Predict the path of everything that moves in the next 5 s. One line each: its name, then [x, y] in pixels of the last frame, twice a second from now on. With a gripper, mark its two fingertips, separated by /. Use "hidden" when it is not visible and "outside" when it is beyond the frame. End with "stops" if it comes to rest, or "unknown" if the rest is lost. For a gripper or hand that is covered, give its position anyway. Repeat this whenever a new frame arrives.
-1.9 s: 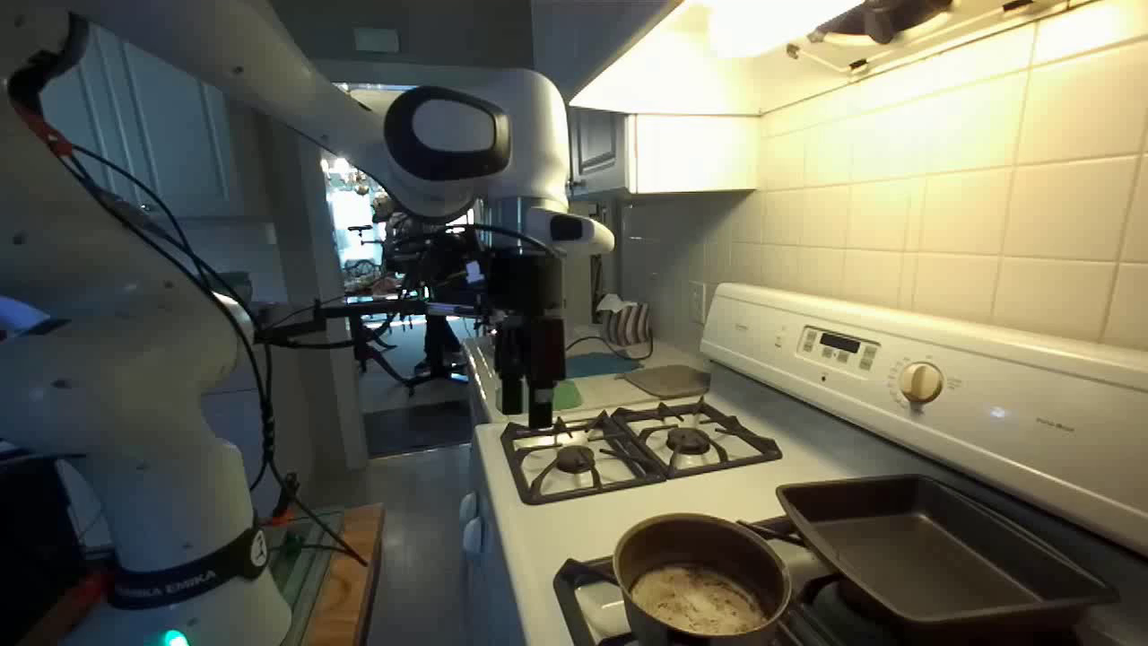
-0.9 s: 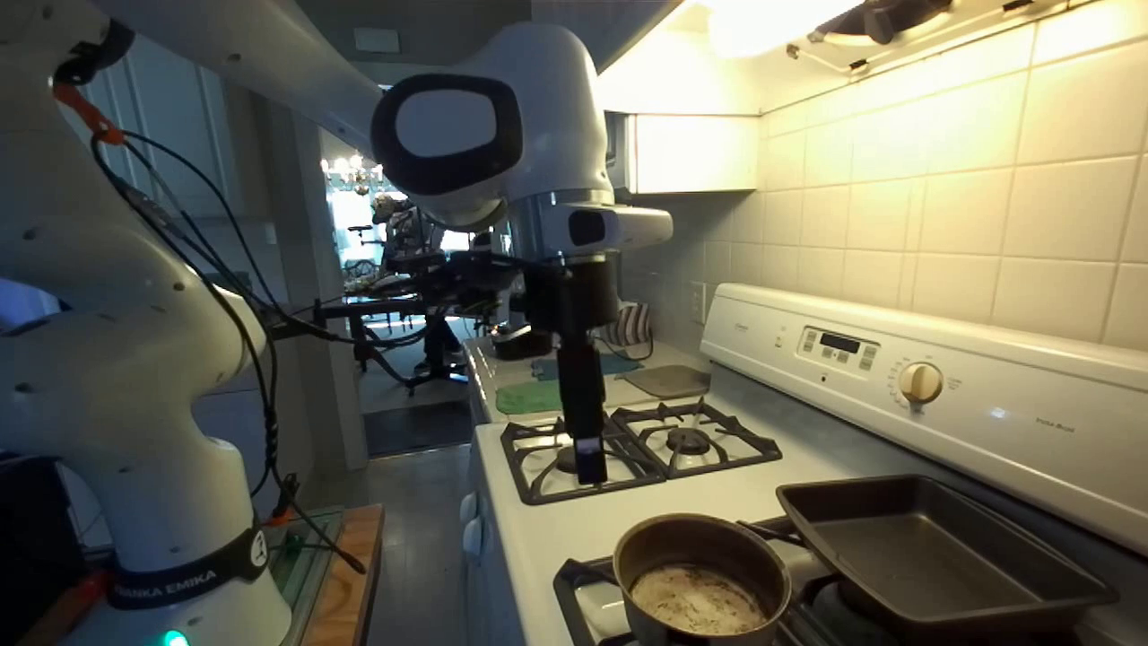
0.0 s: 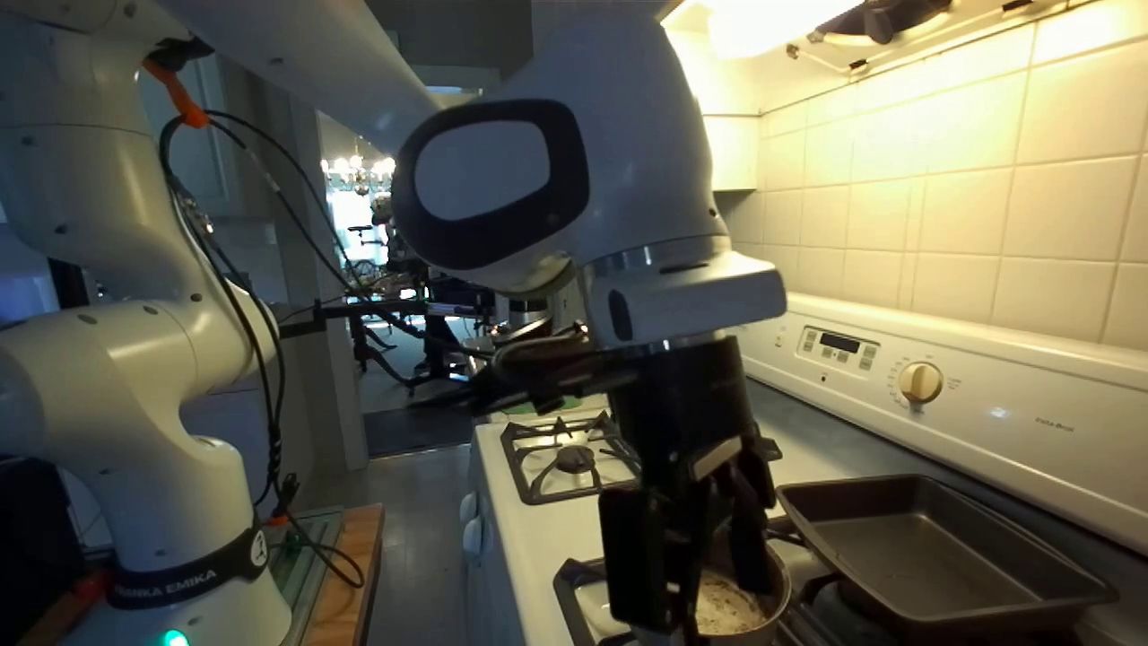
gripper: outside/[757, 598] outside outside outside outside outside outside outside outside outside outside

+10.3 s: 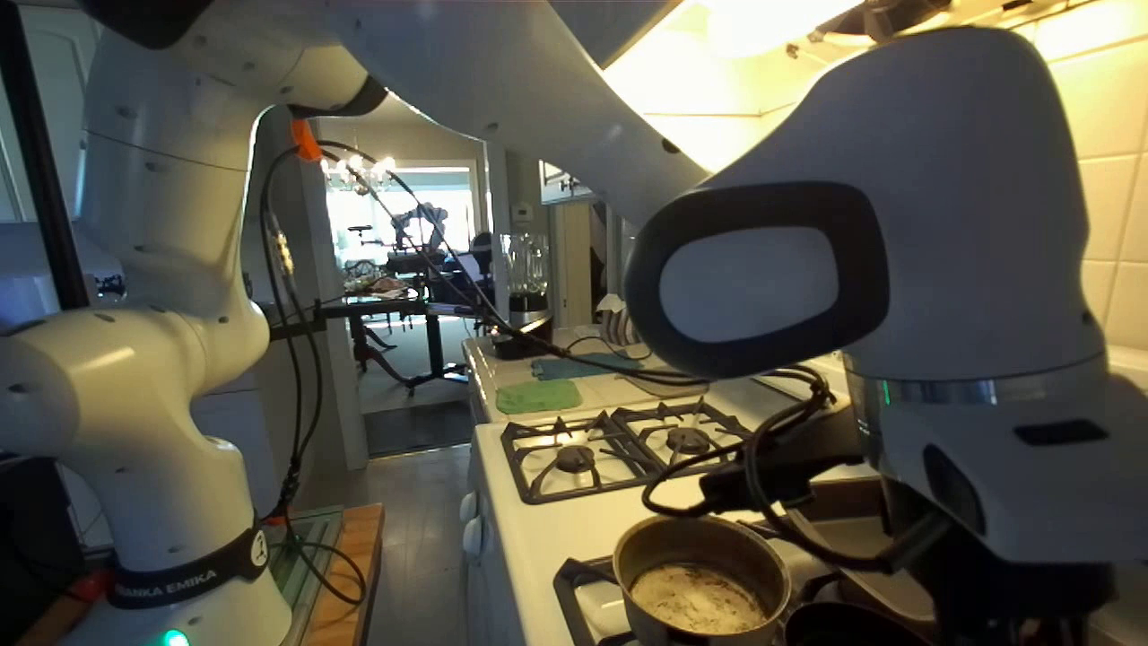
black measuring cup: [872, 642] [848, 600] [824, 574] [801, 549] [777, 524] [774, 513] [772, 502] [769, 499] [773, 498] [779, 495] [781, 491]
gripper: outside outside [899, 609]/[904, 589] [866, 572]/[868, 555] [868, 542]/[869, 527] [875, 525]/[874, 511] [859, 502]/[859, 490] [851, 492]/[852, 480] [855, 484]/[857, 473] [860, 478]/[862, 467] [863, 474]/[865, 463]

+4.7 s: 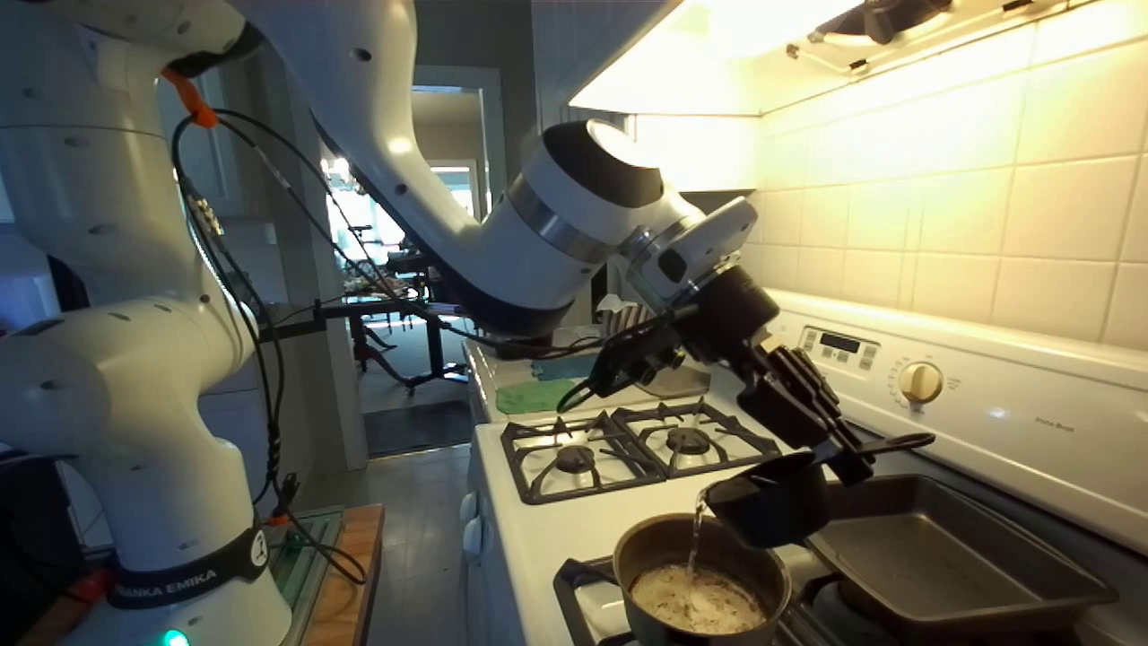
black measuring cup: [780, 493] [781, 490] [782, 487] [782, 483] [781, 474] [777, 468] [781, 457] [786, 448] [790, 442] [782, 434] [779, 428]
gripper: [861, 476]/[864, 465] [865, 472]/[866, 461] [870, 459]/[871, 448] [860, 451]/[861, 441] [852, 440]/[853, 431] [847, 428]/[849, 420] [847, 413]/[849, 406] [849, 398]/[850, 393] [850, 387]/[851, 382] [838, 378]/[839, 374] [833, 365]/[835, 361]

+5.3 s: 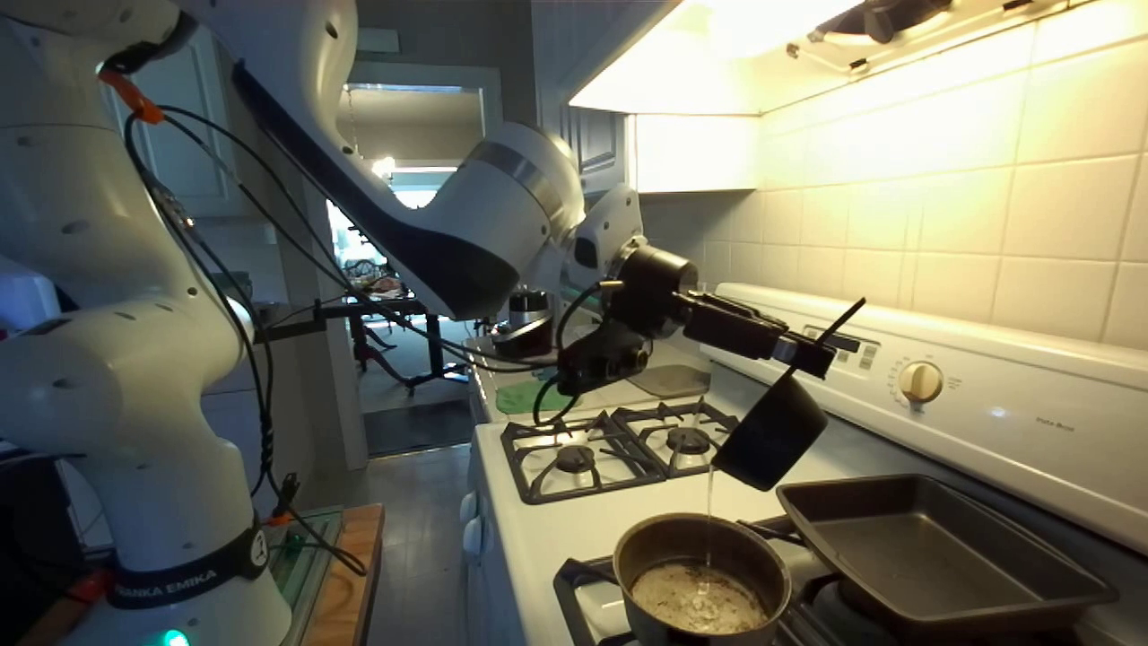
black measuring cup: [777, 424] [780, 418] [782, 416] [784, 413] [786, 409] [776, 404] [764, 406] [760, 405] [757, 404] stops
gripper: [828, 363]/[830, 360] [828, 357]/[830, 354] [830, 354]/[832, 351] [834, 346]/[835, 344] [830, 346]/[832, 344] [818, 338]/[820, 337] [803, 339]/[805, 339] [798, 337]/[800, 337] [796, 335]/[798, 335] [789, 337]/[791, 338] [787, 333]/[789, 335]

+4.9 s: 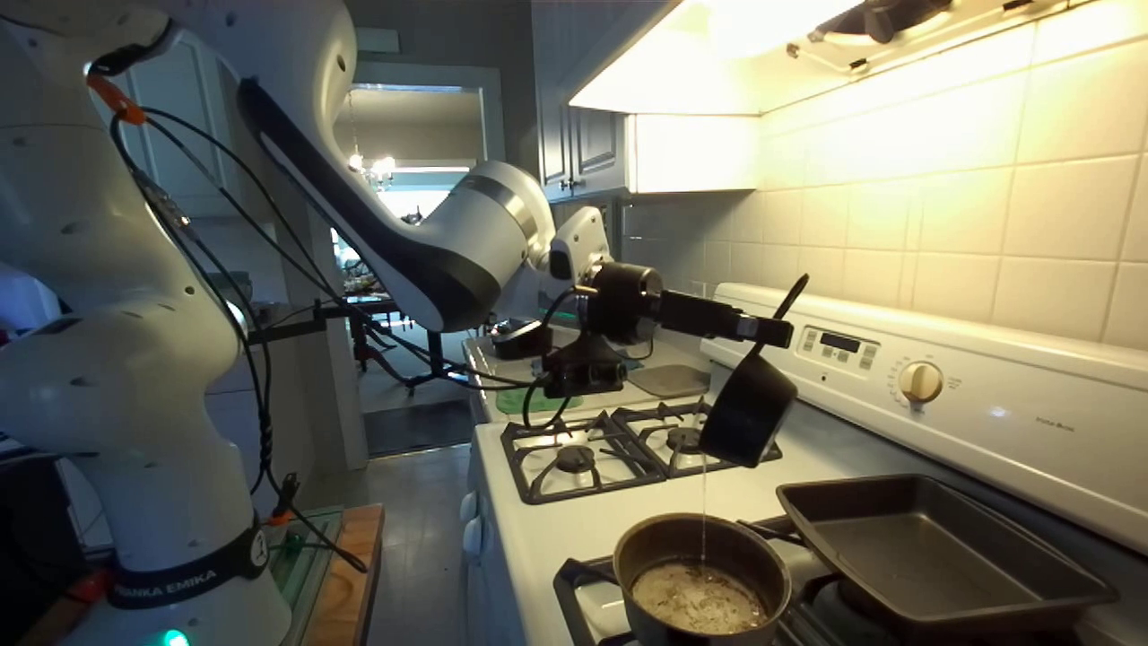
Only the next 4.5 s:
black measuring cup: [752, 400] [752, 396] [752, 391] [752, 388] [753, 389] [760, 406] [746, 455] [731, 505] [721, 590] [721, 626]
gripper: [787, 334]/[789, 335] [786, 331]/[788, 332] [785, 324]/[786, 326] [785, 320]/[787, 323] [787, 322]/[789, 324] [797, 334]/[800, 336] [794, 394]/[796, 391] [797, 466]/[802, 454] [799, 587]/[812, 566] outside/[809, 644]

